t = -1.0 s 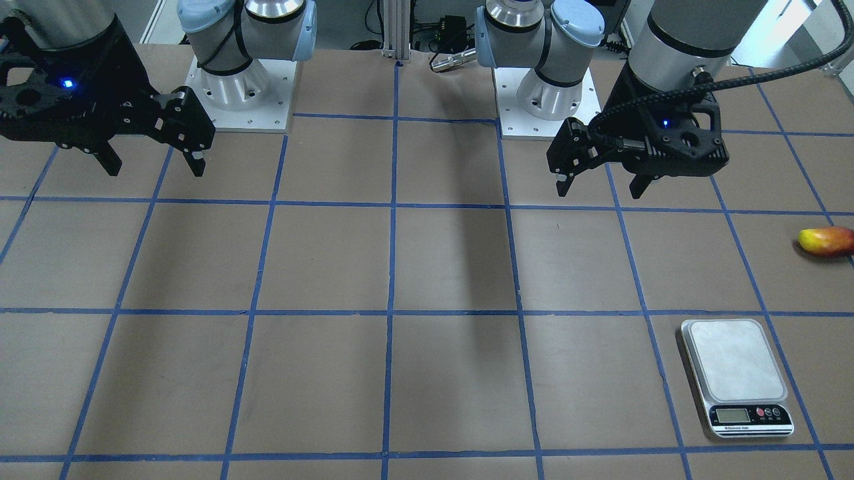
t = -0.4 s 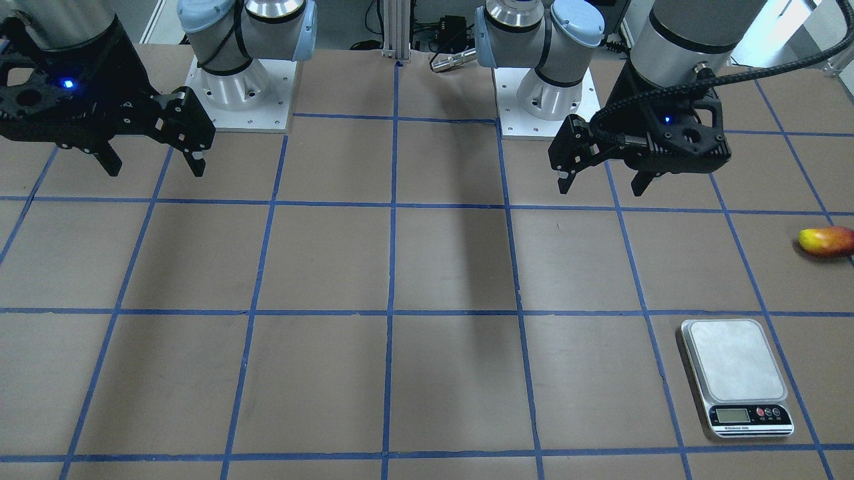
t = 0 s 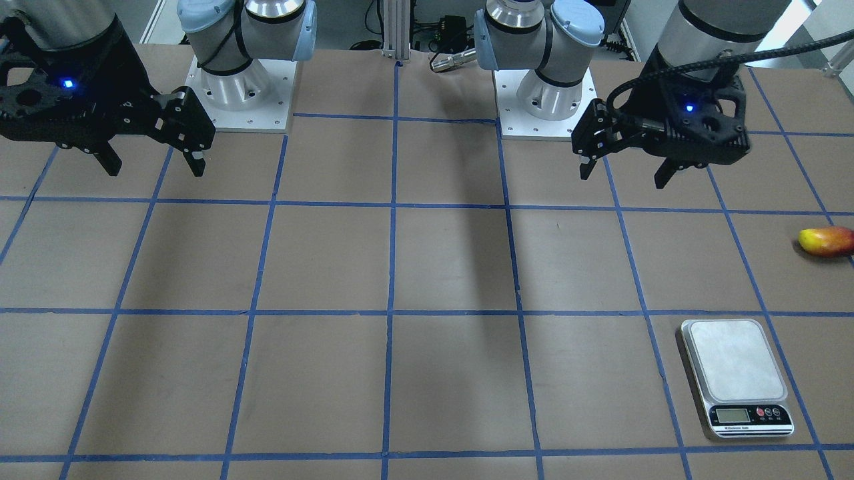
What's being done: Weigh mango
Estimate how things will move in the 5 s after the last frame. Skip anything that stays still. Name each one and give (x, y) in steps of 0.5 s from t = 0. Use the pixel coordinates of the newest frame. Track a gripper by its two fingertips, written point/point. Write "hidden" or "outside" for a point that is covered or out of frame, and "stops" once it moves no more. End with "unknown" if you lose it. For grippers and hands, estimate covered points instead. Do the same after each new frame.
red-yellow mango: (827, 241) (827, 241) (827, 241) (827, 241) (827, 241) (827, 241) (827, 241) (828, 241) (832, 241) (835, 240) (819, 275)
robot's left gripper: (654, 184)/(586, 175) (769, 162)/(700, 144) outside/(819, 130) outside outside outside outside/(847, 219) (842, 262)/(832, 224) (834, 262)/(825, 226) (837, 256)/(830, 228) (853, 290)/(845, 258)

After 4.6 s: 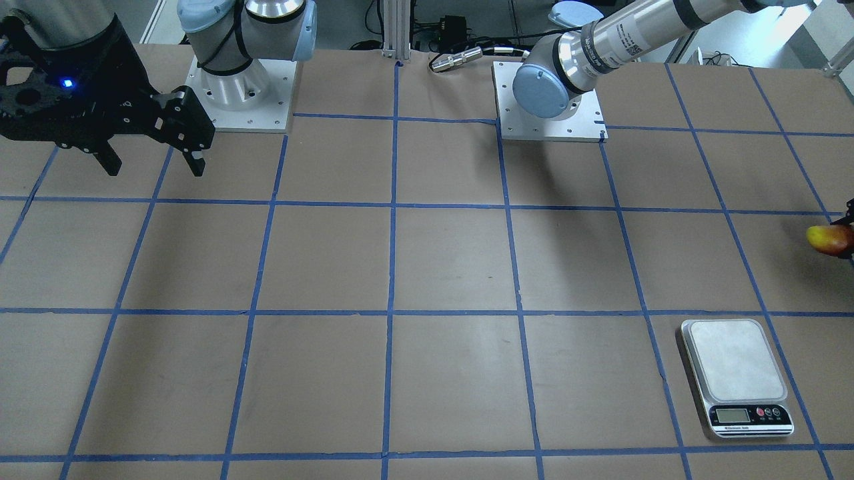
red-yellow mango: (835, 240) (815, 284) (795, 327) (774, 356) (762, 365) stops
robot's left gripper: (840, 257)/(833, 229) (853, 301)/(845, 268) (820, 352)/(807, 315) (780, 376)/(766, 338) (767, 385)/(753, 347) (760, 388)/(747, 350) (773, 385)/(752, 335) (805, 333)/(769, 280) (806, 251)/(754, 202) (756, 190)/(695, 152) (666, 176)/(600, 161)

